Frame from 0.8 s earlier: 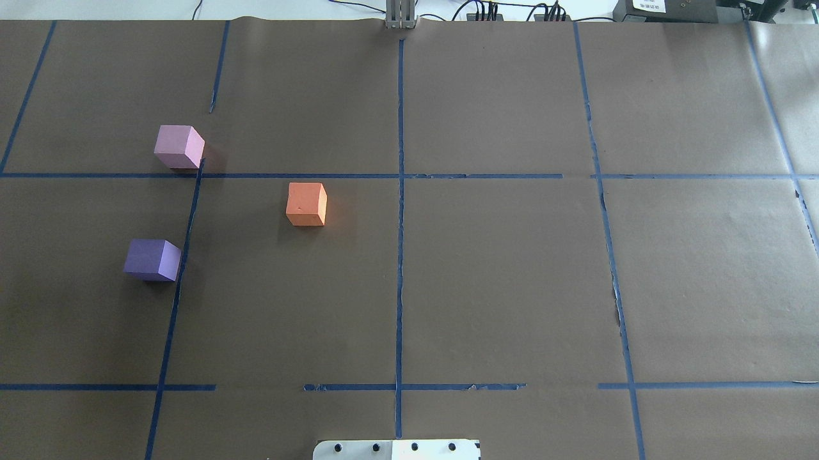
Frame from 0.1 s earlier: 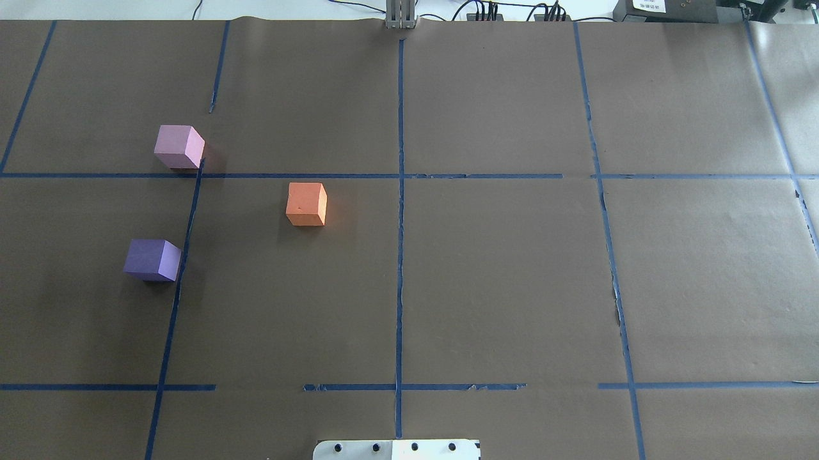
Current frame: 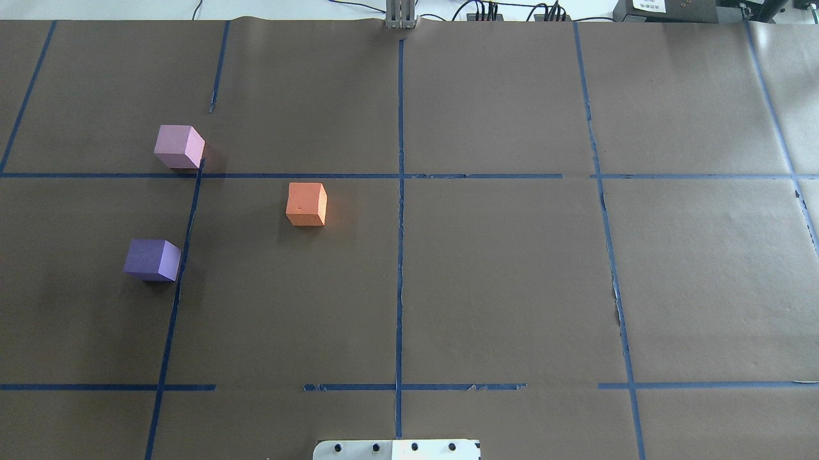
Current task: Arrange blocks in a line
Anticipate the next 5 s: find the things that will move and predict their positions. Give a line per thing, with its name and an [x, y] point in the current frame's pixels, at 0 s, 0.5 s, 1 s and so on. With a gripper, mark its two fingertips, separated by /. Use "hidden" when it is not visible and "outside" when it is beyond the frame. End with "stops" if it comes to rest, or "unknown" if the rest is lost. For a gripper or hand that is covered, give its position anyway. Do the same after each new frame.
orange block: [306, 204] [306, 204] [306, 204] [306, 204] [306, 204] [306, 204] [303, 204] [275, 200] [192, 188] [165, 196] [166, 201]
robot's left gripper: outside outside/[20, 110] [153, 114]/[200, 109] [252, 156]/[300, 155] [272, 182]/[318, 183] [278, 196]/[323, 198] [287, 202]/[324, 204] [272, 197]/[300, 197] [187, 180]/[214, 184] [157, 192]/[184, 197] [147, 191]/[188, 197]

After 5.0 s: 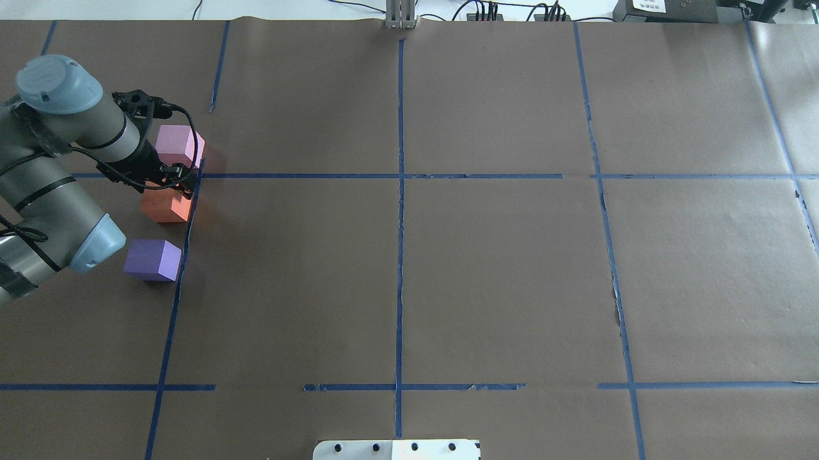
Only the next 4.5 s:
robot's left gripper: [147, 191]/[188, 197] [110, 149]/[158, 155] outside/[19, 117] outside outside outside stops

